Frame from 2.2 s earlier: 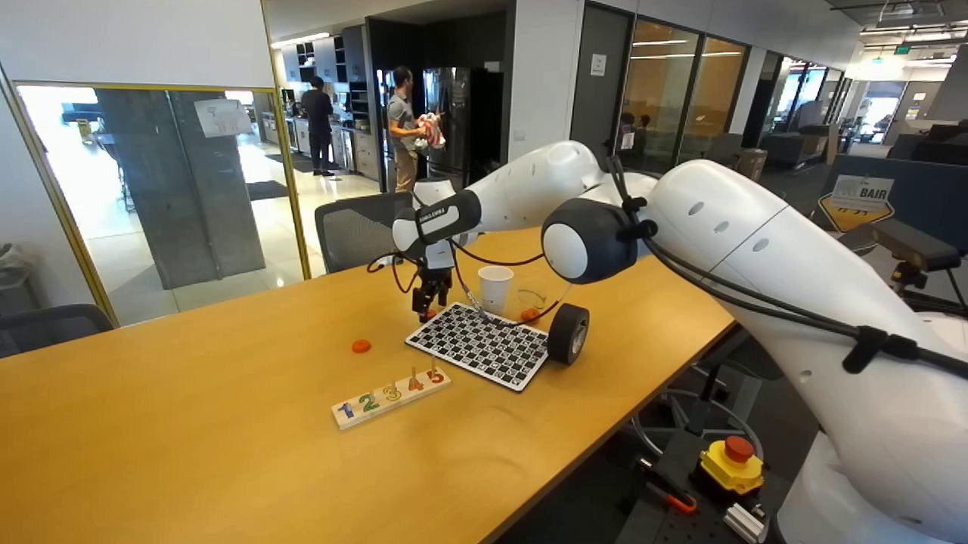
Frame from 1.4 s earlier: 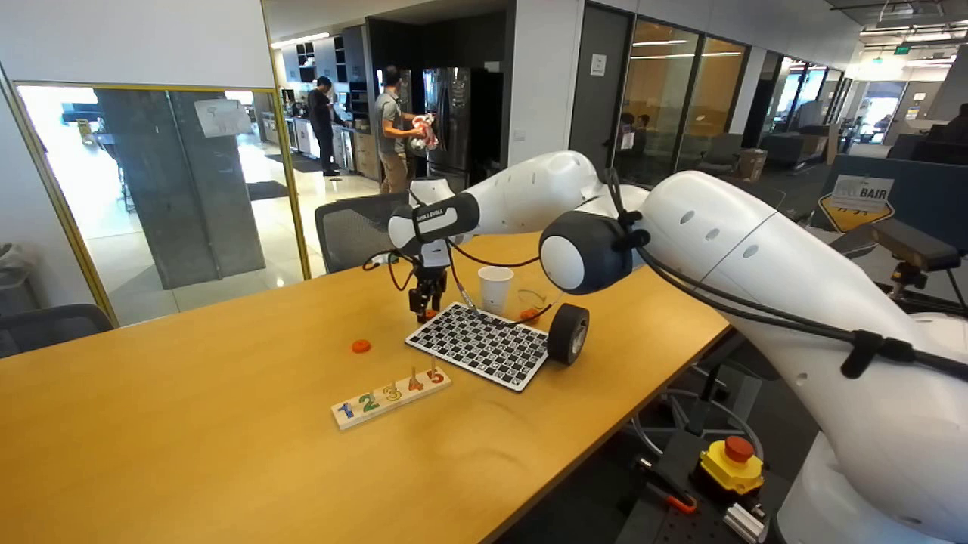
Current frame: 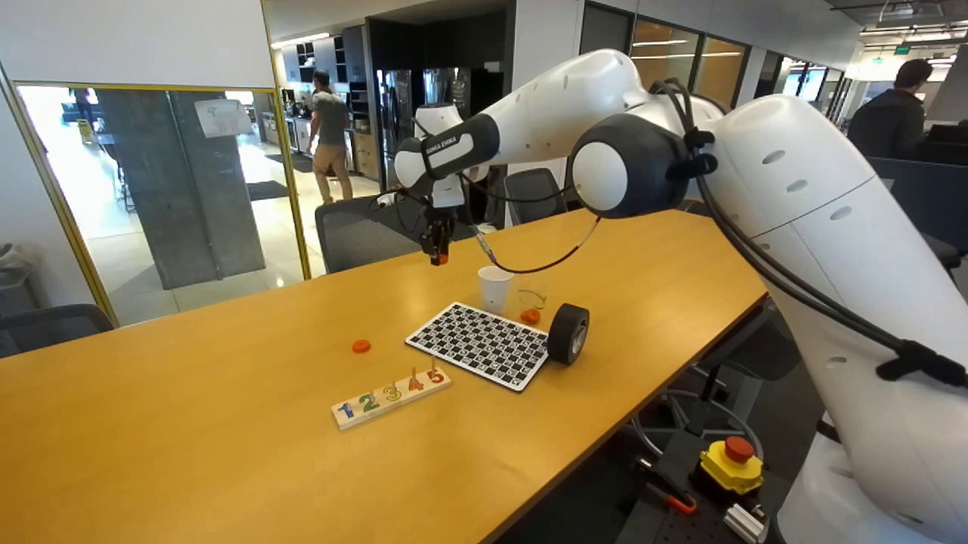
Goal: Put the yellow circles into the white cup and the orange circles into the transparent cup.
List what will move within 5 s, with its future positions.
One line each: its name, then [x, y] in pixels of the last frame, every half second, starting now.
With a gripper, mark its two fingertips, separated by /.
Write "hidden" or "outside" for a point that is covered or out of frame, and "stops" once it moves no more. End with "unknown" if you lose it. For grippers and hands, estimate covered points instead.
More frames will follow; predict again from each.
orange disc: [442, 258] [480, 265] [526, 278] [542, 281] [541, 280] [538, 285] [533, 298] [529, 310] stops
gripper: [438, 264]/[445, 256] [477, 271]/[484, 263] [524, 284]/[532, 276] [542, 287]/[549, 279] [534, 284]/[542, 275] [536, 285]/[543, 276] [534, 284]/[542, 275] [525, 283]/[540, 262] [475, 272]/[481, 244] [389, 296]/[392, 269] [385, 328]/[386, 305]

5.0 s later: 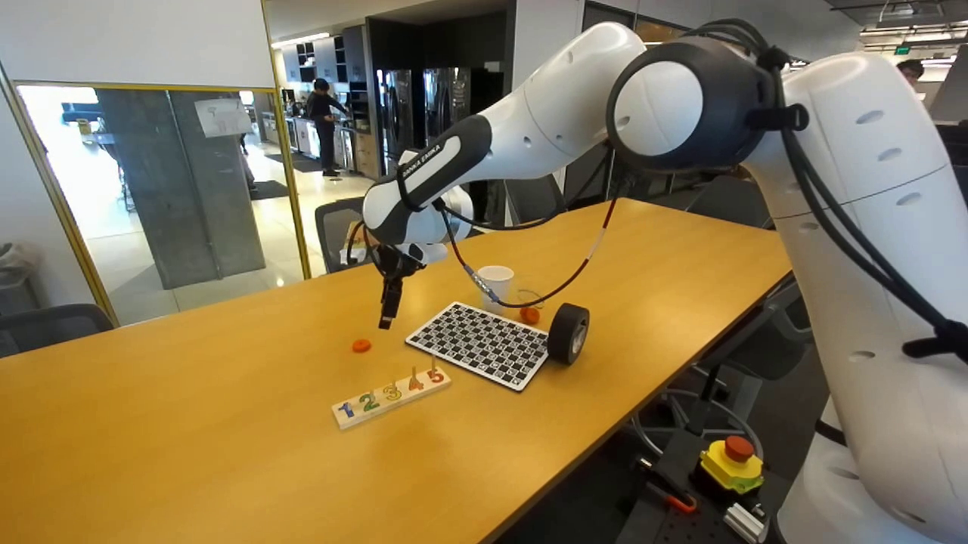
orange disc: [361, 346] [361, 346] [361, 346] [361, 346] [361, 348] [363, 347] [373, 336] [385, 324] [415, 286] [457, 270] [513, 279]
gripper: [385, 328]/[386, 305] [373, 335]/[376, 312] [361, 347]/[364, 324] [359, 355]/[362, 332] [364, 355]/[367, 331] [364, 355]/[366, 335] [365, 350]/[366, 340] [386, 327]/[387, 317] [414, 282]/[416, 272] [456, 270]/[459, 260] [514, 283]/[518, 273]

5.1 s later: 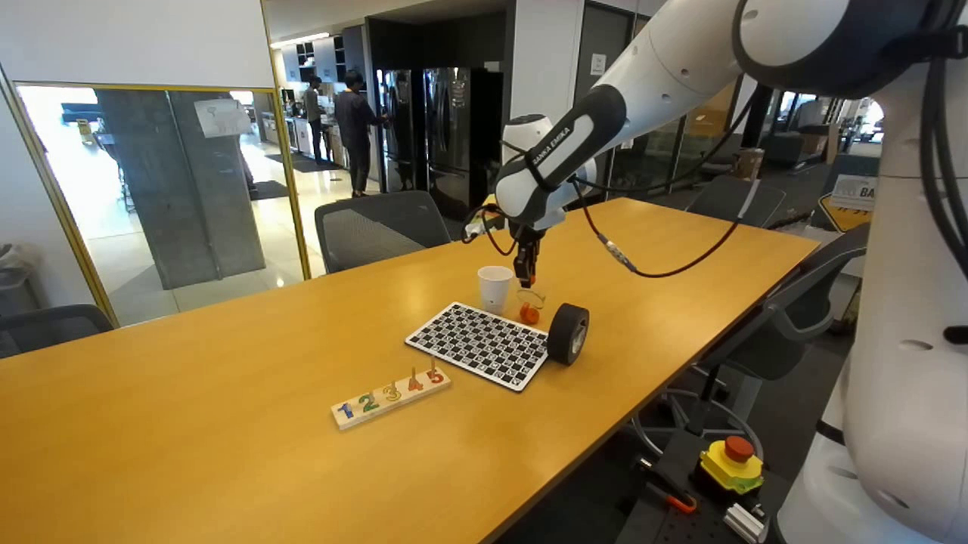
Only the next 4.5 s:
orange disc: [528, 281] [535, 280] [538, 278] [536, 282] [532, 280] [532, 308] stops
gripper: [527, 286]/[531, 276] [535, 285]/[539, 274] [537, 284]/[541, 273] [535, 287]/[540, 277] [530, 285]/[535, 275] [527, 286]/[538, 264] [528, 282]/[529, 257] [556, 283]/[536, 257] [610, 297]/[563, 274] [629, 299]/[570, 285]

